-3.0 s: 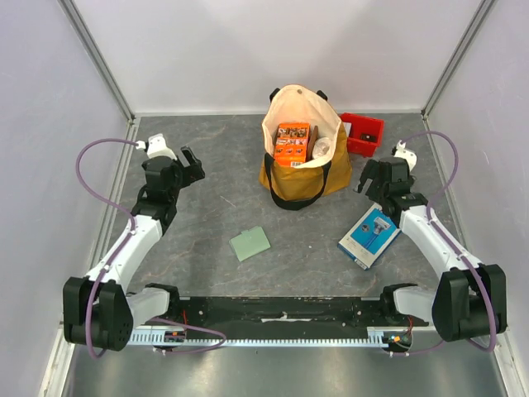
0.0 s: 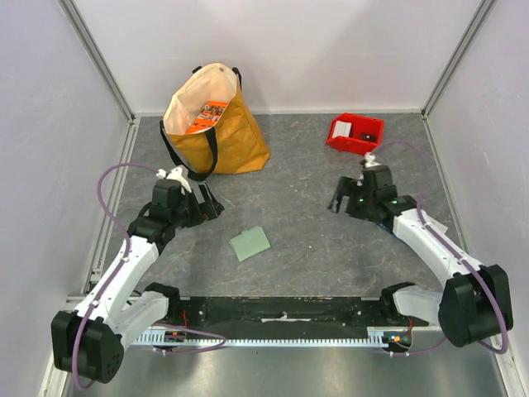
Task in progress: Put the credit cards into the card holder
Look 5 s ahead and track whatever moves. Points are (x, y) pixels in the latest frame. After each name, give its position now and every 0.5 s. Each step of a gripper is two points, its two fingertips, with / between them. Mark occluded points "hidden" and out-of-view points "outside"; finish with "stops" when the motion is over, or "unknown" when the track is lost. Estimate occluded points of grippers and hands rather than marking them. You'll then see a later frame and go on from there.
green card holder: (250, 243) (250, 243) (248, 244) (260, 229) (278, 216) (268, 247) (269, 248) (270, 247) (269, 243) stops
robot's left gripper: (199, 215)/(222, 208) (217, 254)/(235, 246) (233, 250)/(238, 247) (224, 244)/(241, 236) (205, 234)/(226, 224) (184, 241)/(205, 226) (203, 232)/(221, 221) (245, 251)/(261, 247) (265, 262)/(278, 260) (245, 226)/(263, 223) (253, 247)/(261, 245)
robot's right gripper: (329, 207)/(351, 213) (262, 245)/(279, 245) (260, 243)/(262, 243) (264, 231)/(264, 231) (290, 218)/(290, 218) (266, 262)/(267, 261) (283, 250)/(298, 245) (269, 242)/(281, 244) (267, 216)/(278, 217) (291, 240)/(301, 242) (273, 230)/(282, 233)

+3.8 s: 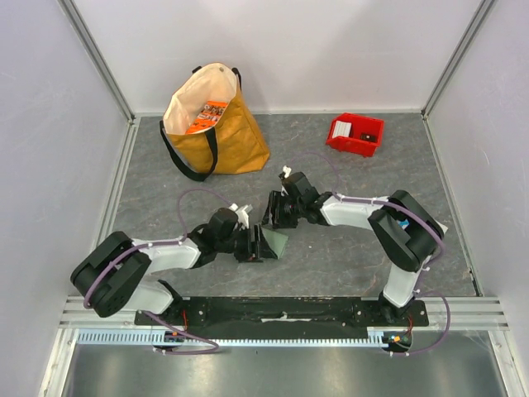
robot's left gripper: (264, 259)/(276, 257) (248, 238)/(267, 236) (251, 237)/(263, 235) (245, 252)/(259, 248) (251, 228)/(267, 227) (256, 238)/(269, 237) (254, 237)/(268, 237) (258, 241)/(265, 241) (262, 246)/(263, 246) stops
robot's right gripper: (261, 225)/(272, 226) (289, 219)/(299, 221) (280, 238)/(289, 241) (276, 219)/(285, 220) (278, 232)/(284, 231) (275, 246)/(278, 246) (278, 247)/(280, 247) (279, 248)/(280, 248) (277, 246)/(279, 246) (276, 247)/(282, 245) (274, 244)/(280, 241)

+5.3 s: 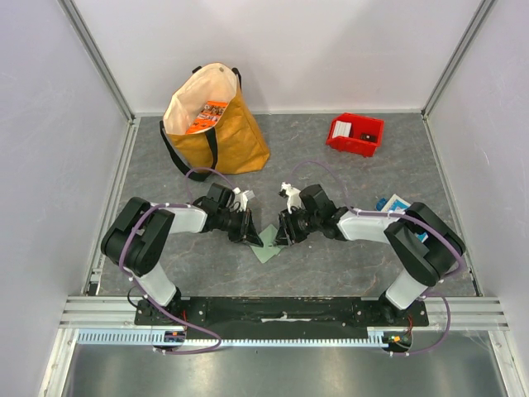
robot's left gripper: (261, 246)/(262, 246) (261, 247)/(262, 246) (260, 247)/(261, 247) (259, 248)/(260, 248) (258, 250)/(259, 250) (255, 248)/(257, 248) (250, 241)/(253, 240) (231, 240)/(249, 236) (227, 238)/(246, 235) stops
robot's right gripper: (273, 244)/(278, 242) (267, 250)/(271, 247) (269, 250)/(269, 250) (266, 253)/(266, 253) (265, 273)/(265, 273) (272, 285)/(274, 283) (292, 264)/(299, 261) (317, 153)/(336, 160) (352, 127)/(363, 142) (363, 131)/(369, 146) (359, 139)/(363, 150)

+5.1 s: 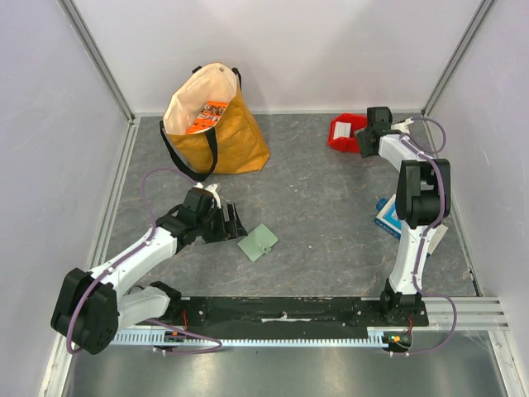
red bin with cards: (356, 135) (348, 156) (339, 176) (331, 197) (331, 201) stops
robot's left gripper: (226, 237)/(246, 234) (226, 238)/(246, 234) (227, 234)/(247, 230) (227, 234)/(247, 230) (228, 233)/(248, 230) (224, 234)/(242, 230) (219, 231)/(237, 227) (219, 234)/(237, 230) (224, 233)/(242, 231) (246, 226)/(264, 226) (270, 223)/(287, 222)
robot's right gripper: (358, 139)/(362, 149) (357, 149)/(360, 157) (345, 172)/(350, 179) (337, 203)/(343, 209) (334, 209)/(349, 218) (308, 209)/(321, 212) (254, 241)/(269, 240) (266, 248)/(274, 248) (277, 252)/(285, 251) (307, 201)/(327, 196) (307, 208)/(326, 203)

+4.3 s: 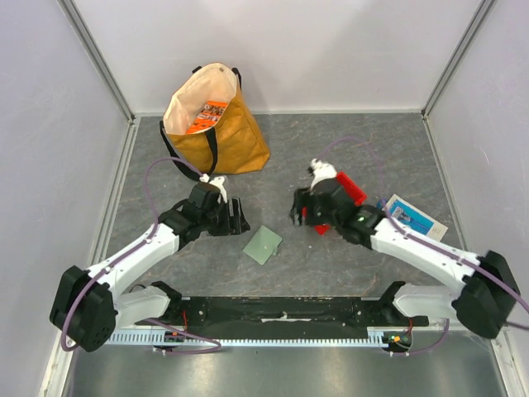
robot's left gripper: (230, 229)/(249, 228) (264, 224)/(282, 223) (274, 223)/(291, 222) (276, 224)/(292, 223) (276, 225)/(292, 223) (276, 225)/(292, 223) (276, 226)/(292, 224) (287, 222)/(300, 220) (294, 221)/(299, 220) (297, 217)/(301, 216) (297, 216)/(301, 215)
robot's right gripper: (290, 214)/(309, 211) (310, 206)/(330, 201) (307, 209)/(325, 205) (307, 206)/(323, 203) (317, 205)/(323, 204) (324, 199)/(325, 199) (318, 201)/(331, 201) (309, 201)/(324, 201) (309, 206)/(322, 206) (313, 204)/(321, 204) (315, 204)/(321, 204)

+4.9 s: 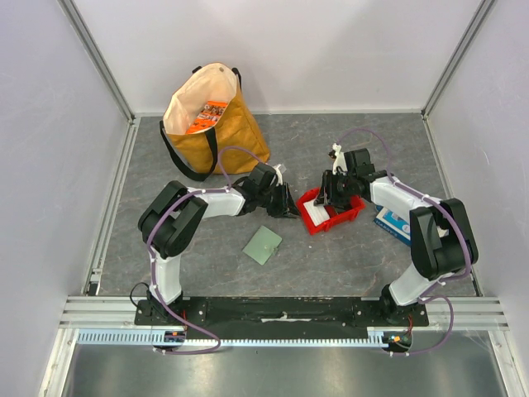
black credit card: hidden hidden hidden (336, 201) (336, 199) (336, 196) (323, 198) (285, 226) (271, 241) (280, 245) (284, 248)
robot's left gripper: (297, 216)/(301, 215) (297, 216)/(300, 215) (297, 215)/(300, 215) (297, 215)/(300, 215) (297, 215)/(300, 215) (296, 215)/(300, 214) (280, 209)/(298, 206) (221, 211)/(244, 204) (224, 229)/(226, 228) (238, 234)/(238, 234) (247, 237)/(247, 237)
robot's right gripper: (315, 204)/(321, 204) (317, 204)/(322, 205) (320, 204)/(321, 204) (328, 202)/(328, 202) (329, 204)/(331, 204) (331, 207)/(331, 207) (336, 186)/(336, 186) (287, 216)/(287, 216) (273, 235)/(273, 235) (285, 242)/(285, 242) (289, 247)/(289, 247)

